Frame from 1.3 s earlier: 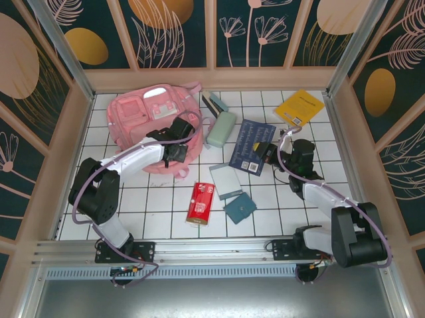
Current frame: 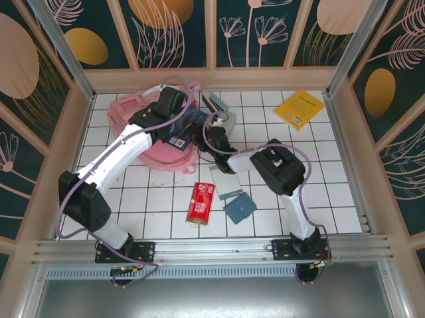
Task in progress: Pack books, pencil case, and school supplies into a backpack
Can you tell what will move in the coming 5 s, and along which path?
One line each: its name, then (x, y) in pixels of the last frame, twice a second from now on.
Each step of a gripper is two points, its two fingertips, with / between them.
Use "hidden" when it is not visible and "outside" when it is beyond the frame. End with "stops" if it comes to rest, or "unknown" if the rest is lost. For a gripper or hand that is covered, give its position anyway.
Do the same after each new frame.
navy blue book: (186, 128) (181, 127) (176, 126) (172, 126) (173, 127) (173, 127) (173, 126) stops
robot's right gripper: (187, 123)/(187, 124) (178, 123)/(179, 124) (169, 109)/(173, 117) (168, 114)/(178, 126) (176, 120)/(188, 130) (172, 121)/(184, 130) (172, 123)/(184, 132) (169, 119)/(181, 128) (182, 124)/(194, 130) (243, 109)/(258, 118) (280, 99)/(293, 111)

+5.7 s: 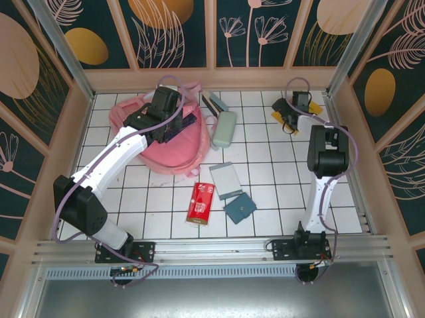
yellow book: (297, 114) (273, 138) (272, 141) (271, 144) stops
robot's left gripper: (158, 112)/(158, 112) (158, 112)/(158, 112) (157, 111)/(171, 110) (211, 125)/(218, 125) (235, 135)/(241, 135) (243, 140)/(248, 140) (244, 141)/(247, 141) (240, 138)/(243, 138) (242, 139)/(245, 139) (241, 140)/(246, 140) (242, 136)/(248, 136)
robot's right gripper: (277, 103)/(289, 114) (250, 133)/(264, 142) (257, 141)/(273, 150) (280, 148)/(292, 159) (277, 150)/(287, 159) (276, 148)/(287, 157) (276, 142)/(285, 152) (274, 142)/(279, 151) (273, 142)/(284, 151) stops

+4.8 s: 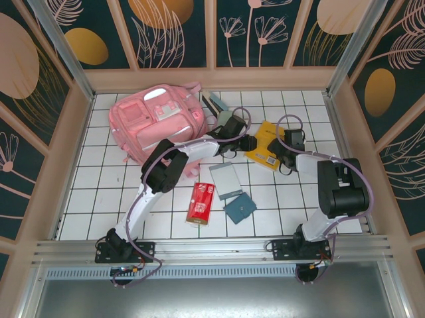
yellow book: (269, 145) (269, 145) (266, 143) (264, 140) (263, 138) (259, 133) (264, 133) (268, 135) (268, 135) (265, 133) (260, 133)
robot's left gripper: (241, 140)/(248, 140) (243, 138)/(247, 137) (244, 137)/(246, 137) (240, 133)/(240, 133) (239, 133)/(240, 133) (242, 136)/(243, 135) (243, 138)/(244, 138) (243, 138)/(244, 138) (243, 138)/(245, 137) (231, 126)/(241, 126) (179, 140)/(190, 141)
robot's right gripper: (274, 143)/(286, 151) (275, 143)/(287, 152) (273, 140)/(283, 149) (269, 135)/(276, 143) (265, 135)/(276, 142) (259, 127)/(264, 134) (260, 125)/(268, 132) (267, 123)/(277, 130) (271, 131)/(273, 133) (274, 130)/(275, 132) (260, 133)/(262, 134)

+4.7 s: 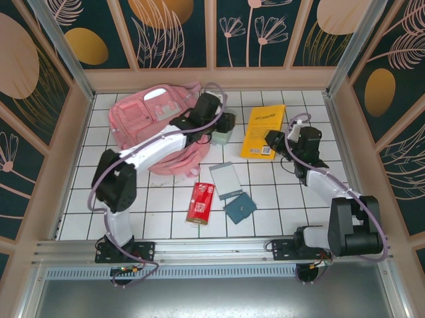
yellow book: (263, 132) (259, 134) (255, 137) (239, 138) (214, 139) (193, 129) hidden hidden hidden hidden (181, 124)
robot's left gripper: (211, 116)/(221, 116) (172, 150)/(182, 152) (172, 150)/(178, 151) (171, 133)/(171, 133) (164, 116)/(165, 116) (167, 116)/(168, 116) (168, 115)/(169, 115) (168, 115)/(169, 115) (167, 114)/(168, 114) (163, 113)/(164, 113) (163, 113)/(164, 113)
robot's right gripper: (266, 130)/(268, 131) (259, 135)/(261, 135) (258, 136)/(259, 136) (245, 139)/(247, 140) (216, 137)/(217, 138) (190, 123)/(191, 125) (174, 110)/(179, 118) (173, 122)/(184, 128) (186, 133)/(200, 137) (220, 123)/(235, 125) (223, 126)/(242, 128)

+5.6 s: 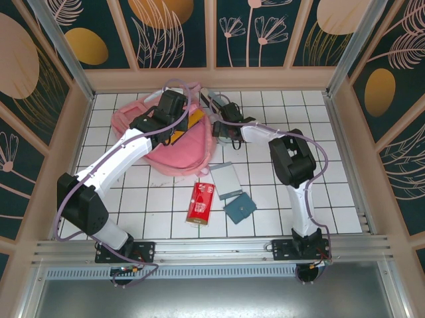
green pencil case: (225, 125) (231, 128) (217, 128) (197, 133) (190, 141) (190, 145) stops
robot's right gripper: (218, 127)/(238, 128) (226, 133)/(240, 134) (210, 132)/(224, 133) (185, 136)/(198, 139) (177, 136)/(196, 141) (185, 135)/(206, 139) (209, 157)/(230, 159) (214, 182)/(236, 178) (218, 191)/(240, 185) stops

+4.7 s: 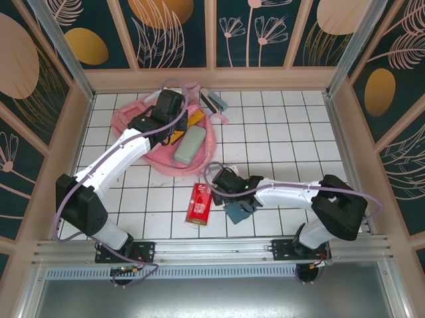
grey and white notepad: (226, 181) (226, 181) (225, 182) (226, 173) (210, 153) (188, 137) (181, 134) (178, 132) (176, 129) stops
robot's right gripper: (216, 192)/(237, 184) (215, 195)/(237, 186) (216, 197)/(237, 188) (218, 189)/(238, 182) (200, 165)/(221, 157) (180, 148)/(199, 141) (171, 137)/(192, 131) (184, 141)/(194, 139) (188, 135)/(188, 135) (188, 132)/(190, 131) (207, 154)/(215, 153)

